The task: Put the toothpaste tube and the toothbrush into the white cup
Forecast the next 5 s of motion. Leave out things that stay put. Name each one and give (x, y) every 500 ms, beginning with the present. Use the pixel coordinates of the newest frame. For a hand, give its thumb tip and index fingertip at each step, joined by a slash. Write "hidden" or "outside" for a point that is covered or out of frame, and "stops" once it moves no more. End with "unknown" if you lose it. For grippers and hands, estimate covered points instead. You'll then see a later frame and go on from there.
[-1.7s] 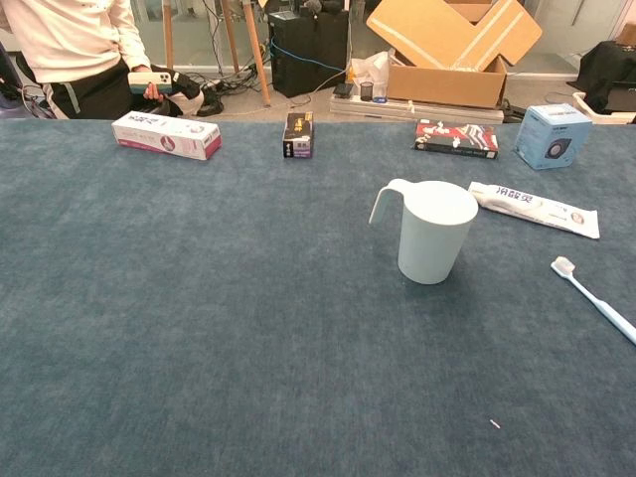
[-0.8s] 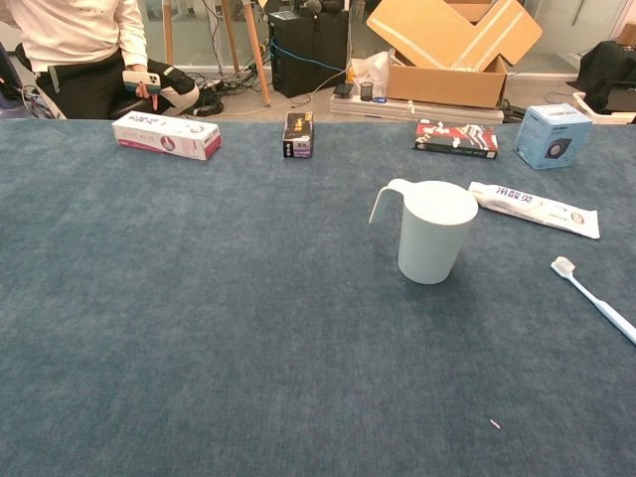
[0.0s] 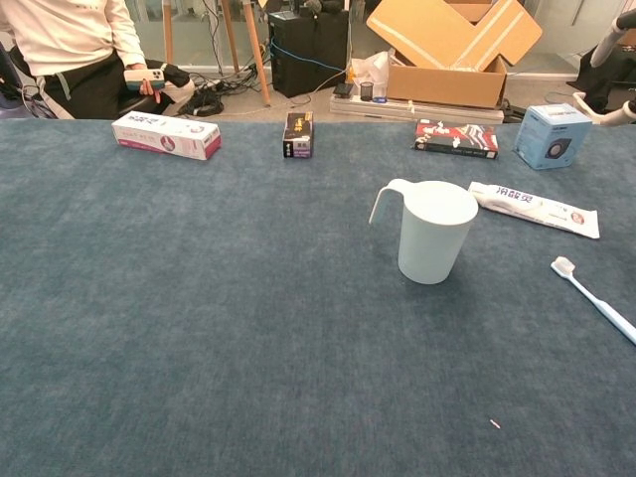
white toothpaste tube: (533, 209) (533, 209) (533, 209) (533, 209) (533, 209) (533, 209) (532, 209) (531, 208) (526, 205) (509, 185) (512, 147)
right robot hand: (601, 122)/(594, 65) (556, 170)/(554, 122) (526, 192)/(526, 156) (512, 200)/(515, 172) (501, 207)/(506, 185) (501, 206)/(507, 187) (494, 206)/(500, 188) (493, 204)/(499, 188) (491, 201)/(497, 186) (488, 175)/(492, 158) (508, 132)/(510, 113)

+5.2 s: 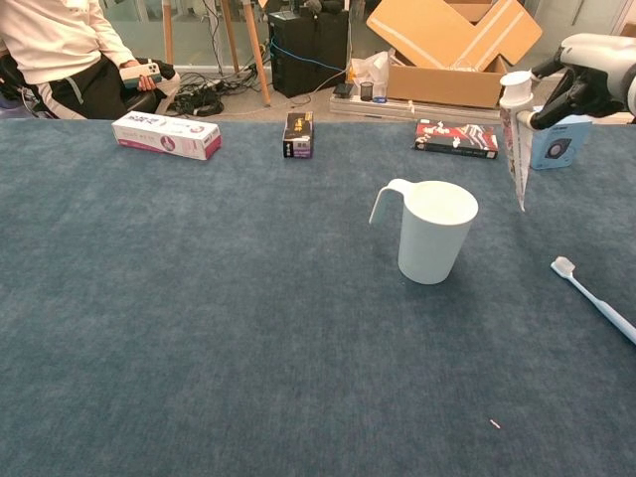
white toothpaste tube: (518, 132) (502, 92) (487, 42) (483, 71) (464, 96) (445, 116) (443, 135) (438, 161) (427, 183) (420, 195) (415, 199)
right robot hand: (519, 117)/(521, 96) (508, 72)/(511, 47) (502, 4)/(502, 0) (494, 37)/(495, 15) (474, 70)/(472, 43) (453, 93)/(451, 68) (449, 115)/(446, 91) (443, 144)/(440, 121) (432, 167)/(429, 145) (422, 181)/(418, 159) (416, 186)/(414, 165)

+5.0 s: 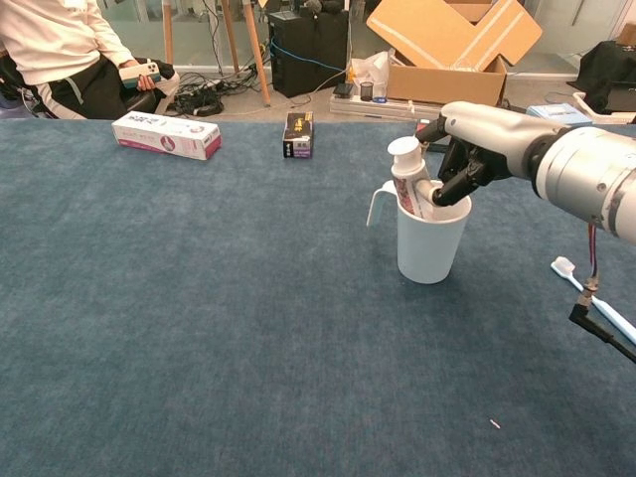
right robot hand: (416, 186)/(414, 165) (413, 202)/(416, 166) (418, 203)/(417, 160) (466, 157)/(448, 105) (560, 187)/(524, 132) (634, 236)/(588, 182) outside outside outside outside outside

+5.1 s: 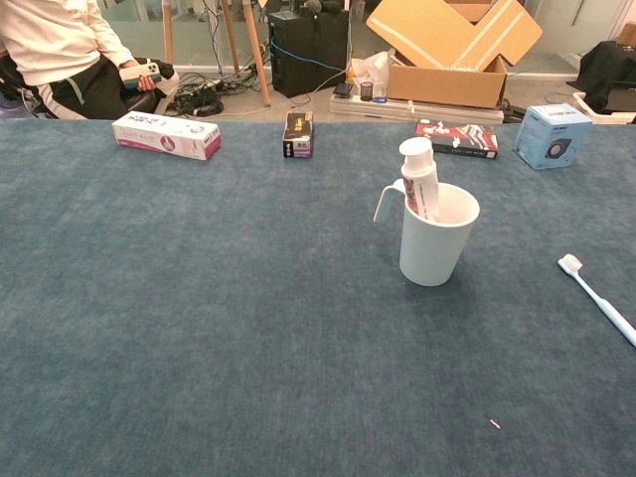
light blue toothbrush: (607, 309) (610, 324) (605, 320) (605, 320) (605, 320) (605, 320) (605, 320) (605, 320) (605, 320) (608, 329) (612, 323)
right robot hand: outside (634, 363)/(634, 362) (631, 341)/(588, 358) (634, 337)/(587, 334) (627, 353)/(573, 300) (609, 361)/(581, 322) (589, 363)/(568, 332) (579, 361)/(563, 337) (578, 362)/(563, 339) (576, 362)/(567, 342) (578, 351)/(570, 331)

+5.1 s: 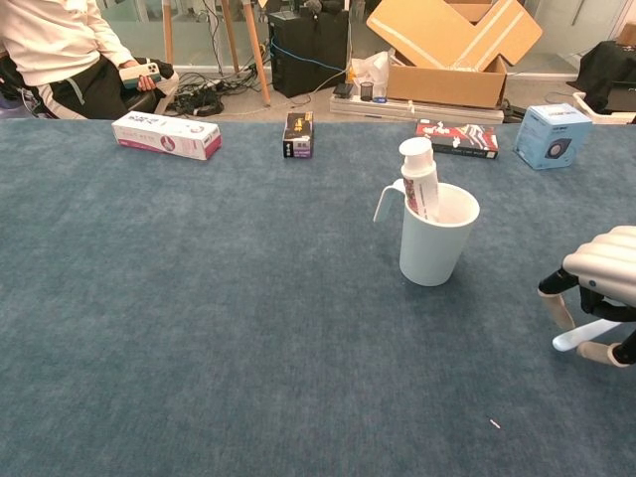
light blue toothbrush: (612, 321) (598, 293) (573, 253) (557, 188) (551, 108) (538, 72) (525, 78) (508, 92) (490, 118) (472, 132) (472, 152)
right robot hand: (578, 349)/(570, 328) (567, 316)/(560, 296) (553, 264)/(545, 243) (553, 187)/(540, 164) (562, 89)/(545, 69) (556, 44)/(539, 27) (538, 51)/(526, 35) (521, 61)/(510, 47) (500, 85)/(491, 73) (482, 98)/(474, 87) (481, 119)/(474, 107)

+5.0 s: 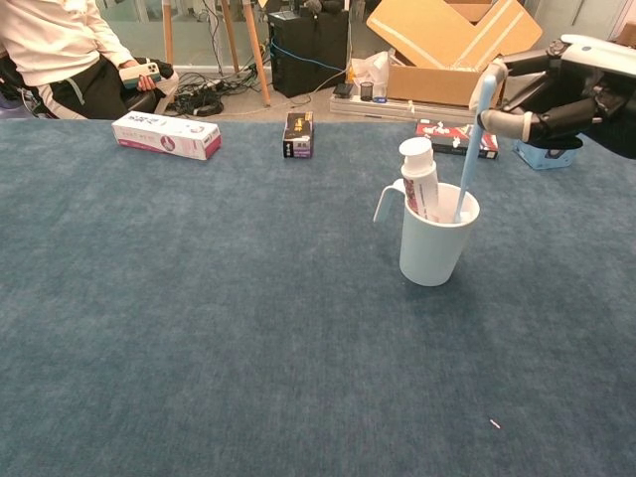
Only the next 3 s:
light blue toothbrush: (472, 152) (475, 175) (477, 194) (472, 200) (441, 195) stops
right robot hand: (481, 119)/(474, 107) (494, 137)/(489, 125) (502, 145)/(499, 129) (532, 125)/(530, 106) (590, 101)/(583, 70) outside outside

